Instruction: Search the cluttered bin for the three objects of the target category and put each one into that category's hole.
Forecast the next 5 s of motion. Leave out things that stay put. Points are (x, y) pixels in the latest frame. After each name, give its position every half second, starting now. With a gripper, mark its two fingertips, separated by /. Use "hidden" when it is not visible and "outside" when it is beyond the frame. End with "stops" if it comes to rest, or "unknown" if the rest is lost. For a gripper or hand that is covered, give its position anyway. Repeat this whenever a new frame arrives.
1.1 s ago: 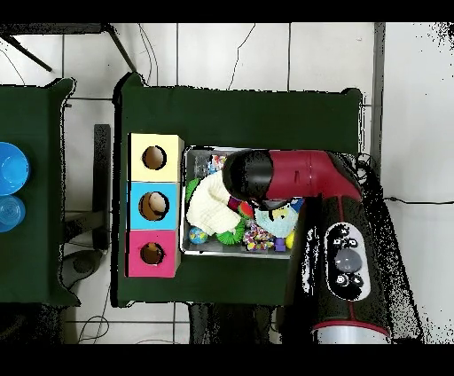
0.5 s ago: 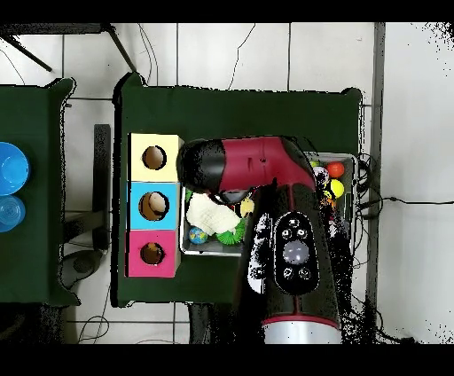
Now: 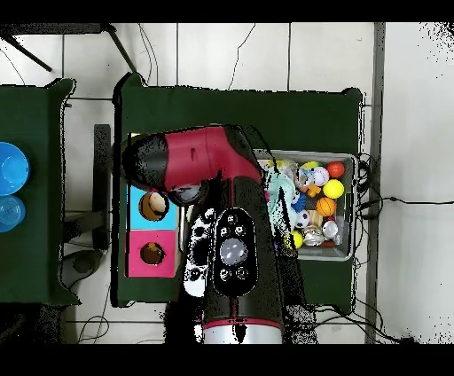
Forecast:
small pale yellow toy: (207, 204) (168, 207) (138, 214) (132, 222) (138, 227) (145, 232) (147, 237) (146, 239) (143, 243) stops
gripper: (201, 191)/(201, 191) (166, 191)/(166, 191) (141, 199)/(141, 199) (141, 208)/(141, 208) (150, 222)/(150, 222) (155, 233)/(155, 233) (156, 236)/(156, 236) (155, 238)/(155, 238) (152, 241)/(152, 241) (151, 244)/(151, 244) (153, 248)/(153, 248)

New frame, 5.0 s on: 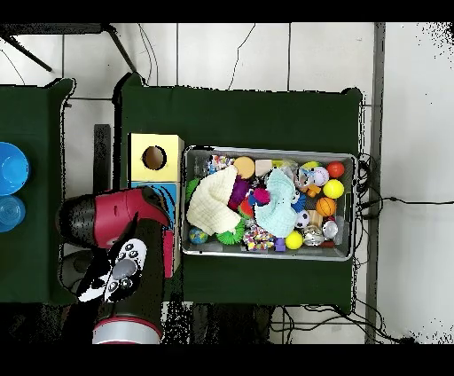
small pale yellow toy: (142, 246) (143, 247) (143, 248) (144, 253) (148, 260) (150, 263) (151, 262) (151, 261) (150, 260) hidden hidden
gripper: (151, 252)/(161, 247) (151, 253)/(161, 248) (151, 253)/(161, 247) (151, 252)/(161, 247) (151, 252)/(161, 247) (151, 252)/(161, 247) (150, 251)/(160, 246) (146, 245)/(157, 239) (144, 227)/(158, 222) (150, 223)/(163, 217) (178, 197)/(192, 194)

